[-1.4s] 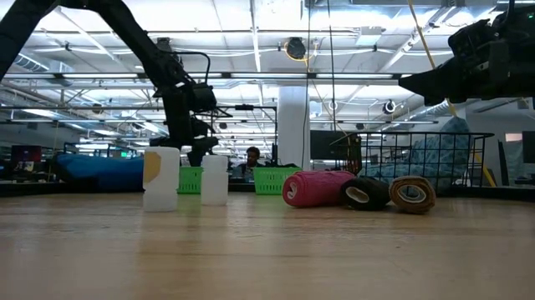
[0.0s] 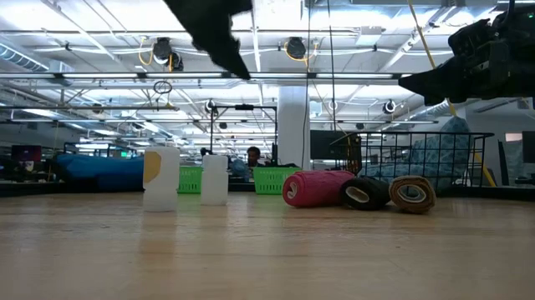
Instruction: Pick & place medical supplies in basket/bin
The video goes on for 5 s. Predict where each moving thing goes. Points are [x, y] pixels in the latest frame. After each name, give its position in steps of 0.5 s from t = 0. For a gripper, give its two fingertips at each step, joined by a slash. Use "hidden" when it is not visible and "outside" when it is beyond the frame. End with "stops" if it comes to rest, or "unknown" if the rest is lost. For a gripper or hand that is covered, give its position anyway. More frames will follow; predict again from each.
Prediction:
plain white gauze roll: [215, 180] [215, 180] [215, 180] [215, 180] [215, 180] [215, 180] [215, 180] [216, 180] [217, 179] [236, 128] [227, 83]
robot's left gripper: [252, 79]/[247, 72] [231, 116]/[226, 106] [223, 147]/[221, 142] [224, 160]/[222, 156] [218, 168]/[215, 167] [223, 167]/[219, 165] [224, 173]/[218, 173] [222, 173]/[217, 173] [224, 169]/[223, 168] [238, 124]/[241, 119] [228, 79]/[231, 74]

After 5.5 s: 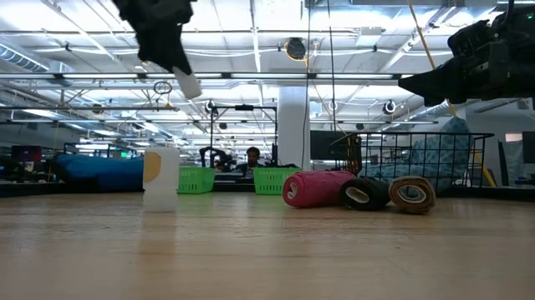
plain white gauze roll: [187, 81] [176, 109] [174, 114] [182, 103] [209, 82] [198, 118] [199, 157] [200, 163] [199, 170] hidden hidden
robot's left gripper: [186, 80]/[191, 75] [174, 108]/[181, 104] [172, 113]/[180, 109] [181, 97]/[189, 94] [209, 75]/[217, 73] [196, 117]/[205, 116] [196, 157]/[206, 157] [197, 161]/[207, 160] [198, 169]/[208, 169] [197, 175]/[207, 175] [196, 175]/[212, 175]

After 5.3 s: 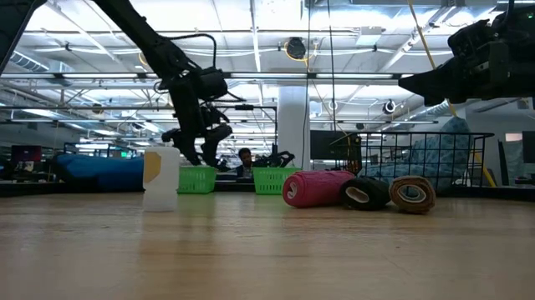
robot's left gripper: [199, 166]/[215, 167] [204, 128]/[219, 126] [228, 91]/[240, 80] [236, 57]/[234, 28] [191, 76]/[186, 55] [178, 133]/[163, 120] [174, 161]/[158, 155] [177, 161]/[158, 157] [175, 161]/[154, 157] [177, 160]/[158, 157] [177, 169]/[158, 167]

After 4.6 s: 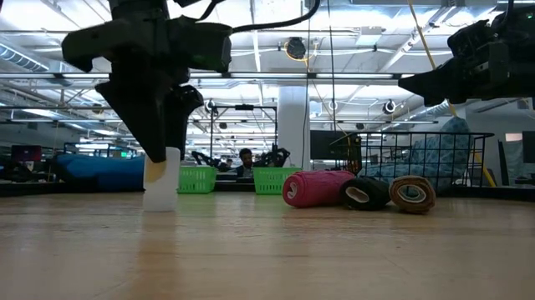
robot's left gripper: [180, 163]/[162, 161] [175, 169]/[155, 168] [181, 156]/[162, 153] [172, 158]/[153, 154] [171, 159]/[153, 155] [171, 159]/[153, 155] [171, 160]/[153, 156] [168, 172]/[149, 171] [170, 168]/[152, 166] [172, 163]/[154, 161] [167, 163]/[148, 162]

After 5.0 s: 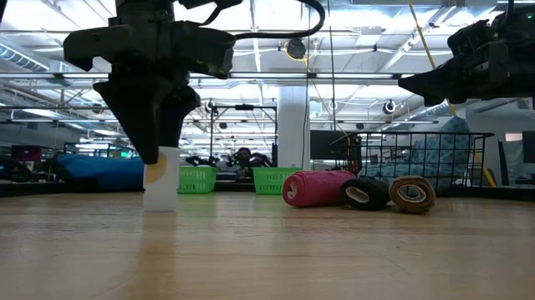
white gauze roll with tan patch: [161, 179] [161, 179] [161, 179] [161, 179] [164, 178] [186, 158] [209, 139] [210, 112] [196, 108] [189, 126] [185, 145]
robot's left gripper: [167, 163]/[148, 162] [168, 163]/[150, 162] [169, 163]/[151, 161] [170, 163]/[152, 161] [167, 162]/[156, 161] [178, 150]/[169, 147] [215, 131]/[213, 129] [211, 99]/[213, 97] [194, 98]/[198, 95] [178, 135]/[183, 132] [183, 138]/[189, 136]

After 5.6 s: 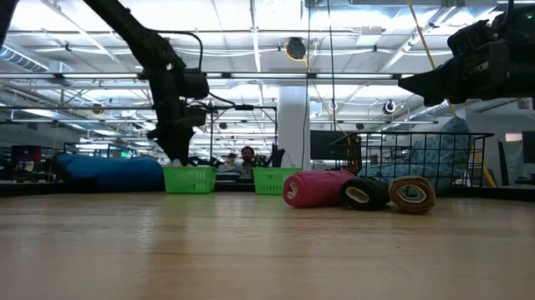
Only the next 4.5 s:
robot's left gripper: [180, 167]/[186, 166] [183, 173]/[189, 172] [182, 173]/[191, 172] [182, 169]/[191, 168] [186, 138]/[194, 135] [177, 81]/[186, 75] [154, 61]/[163, 53] [176, 83]/[181, 70] [196, 20]/outside [180, 33]/[168, 13]

